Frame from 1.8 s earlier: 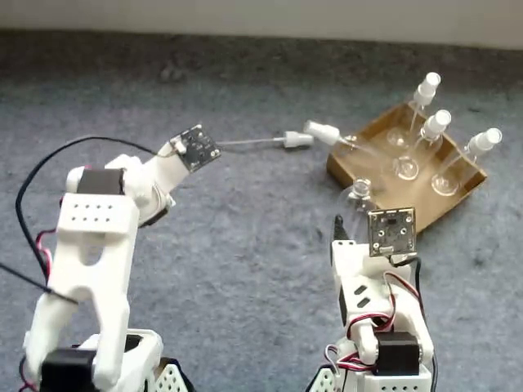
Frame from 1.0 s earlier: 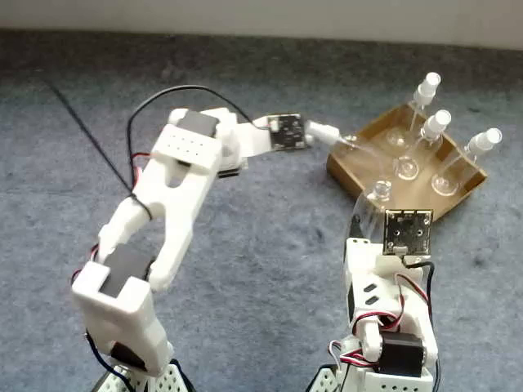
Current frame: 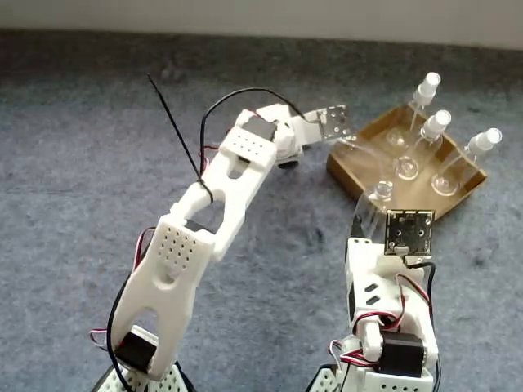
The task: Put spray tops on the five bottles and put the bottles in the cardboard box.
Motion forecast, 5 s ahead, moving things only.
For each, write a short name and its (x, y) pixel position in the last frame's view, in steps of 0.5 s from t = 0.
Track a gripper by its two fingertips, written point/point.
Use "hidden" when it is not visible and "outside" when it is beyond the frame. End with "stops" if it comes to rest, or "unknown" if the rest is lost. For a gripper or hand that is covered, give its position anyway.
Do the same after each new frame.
white spray top with tube: hidden hidden hidden (242, 157) (235, 147) hidden (199, 205) (160, 223) (169, 239) (177, 238) (177, 234)
clear plastic bottle: (370, 213) (369, 213) (368, 212) (368, 212) (367, 213) (366, 214) (354, 213) (301, 214) (278, 210) (279, 212) (288, 208)
left gripper: (284, 140)/(288, 166) (281, 146)/(285, 164) (278, 153)/(280, 164) (264, 148)/(267, 161) (248, 138)/(254, 149) (239, 152)/(247, 164) (221, 190)/(230, 203) (186, 199)/(195, 212) (187, 219)/(196, 229) (189, 222)/(198, 234) (187, 217)/(196, 228)
right gripper: (357, 215)/(389, 216) (356, 214)/(388, 215) (355, 213)/(387, 215) (355, 213)/(387, 215) (355, 214)/(386, 215) (353, 217)/(384, 217) (337, 220)/(369, 216) (286, 223)/(318, 207) (262, 215)/(293, 194) (264, 217)/(294, 196) (272, 213)/(303, 194)

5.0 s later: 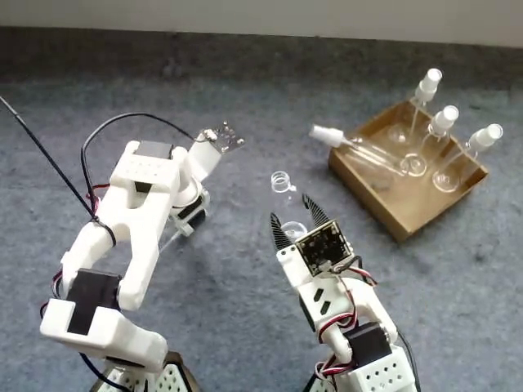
white spray top with tube: (177, 234) (179, 232) (211, 187) (243, 142) (269, 105) (276, 98) (279, 100) (269, 98) (269, 124) (238, 114) (200, 112)
clear plastic bottle: (288, 208) (288, 208) (287, 209) (287, 210) (287, 211) (287, 211) (287, 211) (286, 210) (256, 212) (243, 205) (239, 201)
left gripper: (187, 217)/(196, 228) (187, 221)/(196, 234) (214, 176)/(228, 187) (241, 131)/(259, 140) (263, 92)/(286, 100) (265, 81)/(293, 87) (267, 79)/(297, 86) (256, 78)/(288, 85) (258, 104)/(286, 114) (225, 94)/(253, 101) (185, 92)/(215, 96)
right gripper: (272, 213)/(303, 194) (272, 213)/(302, 194) (272, 213)/(303, 195) (272, 214)/(303, 196) (272, 214)/(303, 198) (272, 214)/(303, 198) (272, 214)/(302, 198) (273, 213)/(301, 199) (276, 212)/(295, 202) (281, 225)/(297, 217) (271, 224)/(290, 215)

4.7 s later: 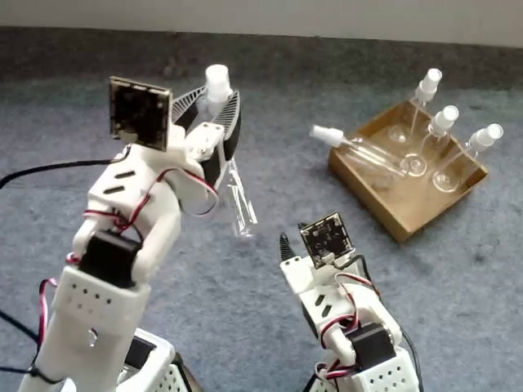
white spray top with tube: (222, 106) (186, 116) (149, 126) (127, 132) (127, 132) (127, 132) (127, 132) (131, 137) (142, 141) (162, 143) (171, 132)
clear plastic bottle: (239, 201) (239, 201) (239, 201) (239, 201) (239, 201) (238, 198) (246, 175) (263, 163) (293, 173) (318, 202) (313, 213)
left gripper: (208, 86)/(237, 91) (170, 96)/(201, 100) (132, 106)/(164, 109) (109, 113)/(142, 114) (109, 113)/(142, 114) (109, 113)/(142, 114) (109, 113)/(142, 114) (113, 119)/(145, 119) (125, 125)/(155, 124) (143, 130)/(173, 126) (147, 121)/(178, 112)
right gripper: (283, 232)/(299, 224) (263, 219)/(285, 209) (243, 207)/(270, 194) (227, 201)/(260, 186) (219, 206)/(256, 190) (221, 205)/(250, 190) (229, 179)/(258, 167) (246, 173)/(277, 160) (272, 182)/(307, 169) (294, 203)/(331, 193) (289, 219)/(325, 207)

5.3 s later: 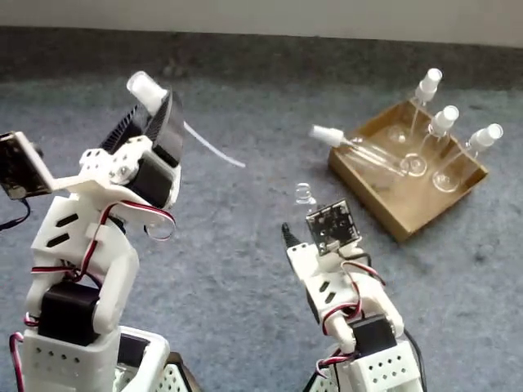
white spray top with tube: (169, 111) (218, 127) (224, 140) (219, 153) (244, 184) (257, 200) (260, 203) (272, 195) (293, 180) (320, 167) (335, 164)
clear plastic bottle: (308, 217) (281, 224) (270, 226) (270, 226) (270, 226) (271, 227) (272, 228) (281, 221) (297, 211) (313, 200) (317, 196)
left gripper: (140, 105)/(172, 91) (196, 112)/(227, 110) (202, 122)/(235, 122) (195, 134)/(229, 135) (225, 167)/(253, 170) (242, 183)/(267, 188) (245, 187)/(270, 194) (242, 189)/(270, 198) (237, 190)/(270, 204) (238, 198)/(257, 205) (278, 229)/(289, 233)
right gripper: (284, 223)/(319, 209) (260, 229)/(291, 204) (250, 231)/(280, 203) (250, 231)/(280, 203) (250, 231)/(280, 203) (251, 232)/(282, 203) (252, 233)/(282, 203) (260, 224)/(294, 198) (275, 208)/(313, 190) (292, 191)/(335, 178) (299, 185)/(342, 175)

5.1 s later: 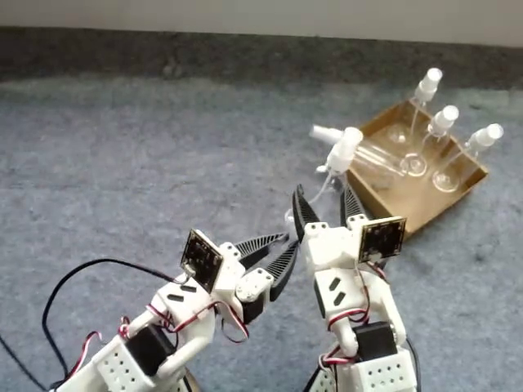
white spray top with tube: (337, 163) (302, 163) (305, 168) (329, 185) (390, 177) (435, 174) (447, 167) (444, 173) (442, 177) (447, 179) (449, 179)
clear plastic bottle: (317, 196) (279, 196) (279, 196) (297, 198) (369, 187) (414, 188) (425, 187) (425, 193) (426, 195) stops
left gripper: (288, 235)/(298, 240) (283, 243)/(293, 249) (279, 236)/(289, 242) (267, 223)/(278, 229) (270, 218)/(280, 222) stops
right gripper: (299, 185)/(342, 175) (261, 189)/(309, 178) (260, 189)/(310, 180) (278, 191)/(330, 185) (350, 183)/(402, 179) (398, 177)/(444, 180) (411, 169)/(451, 177) (409, 175)/(446, 182) (408, 177)/(445, 184) (412, 179)/(464, 190) (414, 179)/(482, 197)

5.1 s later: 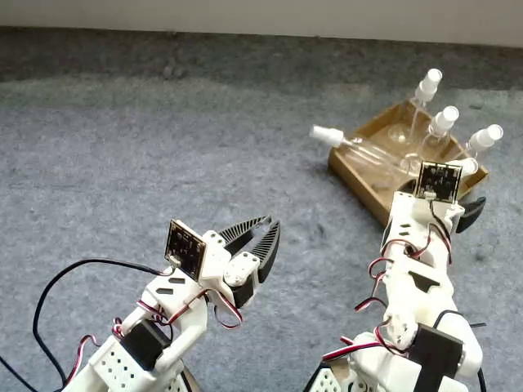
left gripper: (270, 217)/(279, 220) (270, 217)/(279, 220) (270, 217)/(279, 220) (209, 176)/(219, 178) (147, 169)/(156, 167) (141, 208)/(152, 206) (147, 252)/(157, 251) (150, 275)/(160, 276) (151, 279)/(161, 281) stops
right gripper: (414, 180)/(485, 198) (422, 169)/(501, 188) (424, 167)/(520, 189) (396, 189)/(420, 192) (386, 212)/(396, 212) (383, 222)/(394, 222) (371, 245)/(382, 244) (361, 260)/(371, 259) (353, 264)/(362, 264) (346, 270)/(355, 270) (343, 282)/(352, 283)

